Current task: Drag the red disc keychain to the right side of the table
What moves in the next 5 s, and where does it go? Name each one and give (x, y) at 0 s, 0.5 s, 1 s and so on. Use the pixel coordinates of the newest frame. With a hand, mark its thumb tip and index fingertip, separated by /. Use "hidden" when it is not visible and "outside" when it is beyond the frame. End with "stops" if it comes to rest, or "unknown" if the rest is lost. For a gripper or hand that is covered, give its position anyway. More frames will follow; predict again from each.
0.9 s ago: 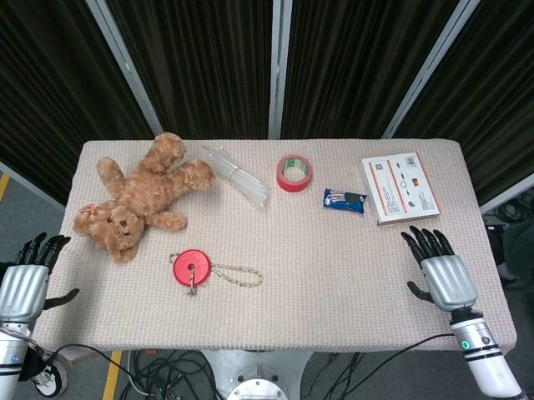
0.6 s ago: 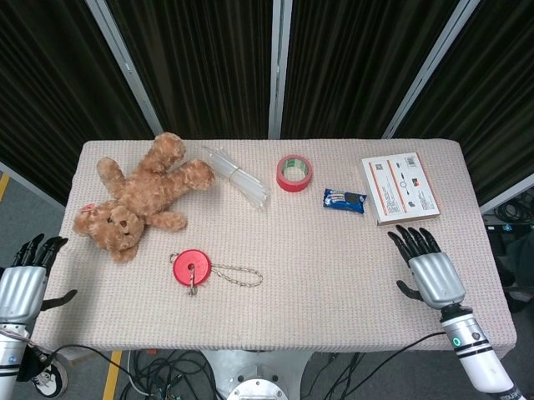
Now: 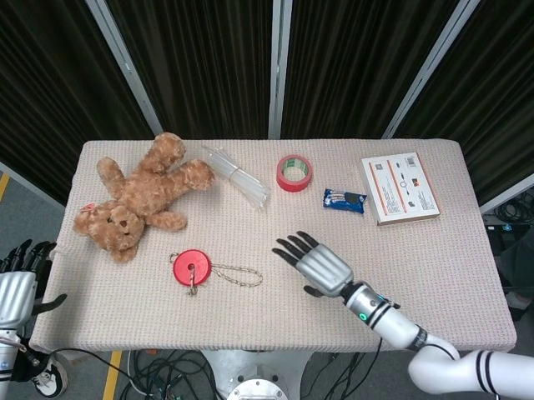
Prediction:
red disc keychain with cord: (199, 269) (199, 269) (199, 269) (199, 269) (199, 269) (199, 269) (199, 269) (199, 268) (214, 268) (274, 265) (317, 266)
left robot hand: (66, 295)/(56, 243) (54, 297)/(41, 245) (52, 298)/(38, 247) (49, 298)/(35, 247) (48, 298)/(34, 247) (48, 298)/(33, 247) (48, 298)/(33, 248) (51, 298)/(36, 247) (52, 297)/(37, 246) (57, 296)/(44, 245) (65, 295)/(54, 243)
right robot hand: (305, 288)/(273, 250) (259, 287)/(226, 255) (254, 292)/(222, 263) (252, 290)/(231, 270) (250, 287)/(238, 276) (248, 284)/(241, 277) (249, 278)/(241, 270) (259, 272)/(253, 264) (278, 265)/(273, 258) (337, 255)/(335, 249) (414, 251)/(412, 245)

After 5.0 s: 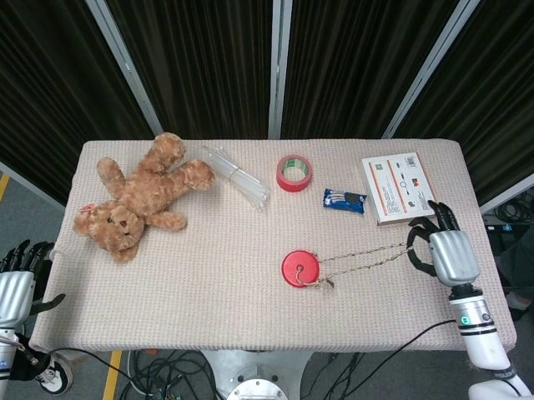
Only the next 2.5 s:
red disc keychain with cord: (315, 267) (344, 262) (380, 261) (394, 261) (376, 262) (374, 263)
left robot hand: (64, 295)/(53, 243) (69, 295)/(60, 243) (72, 294)/(64, 242) (76, 292)/(68, 242) (72, 294)/(63, 243) (72, 295)/(63, 243)
right robot hand: (410, 251)/(408, 245) (471, 248)/(471, 242) outside outside (373, 230)/(372, 223) (389, 255)/(384, 212)

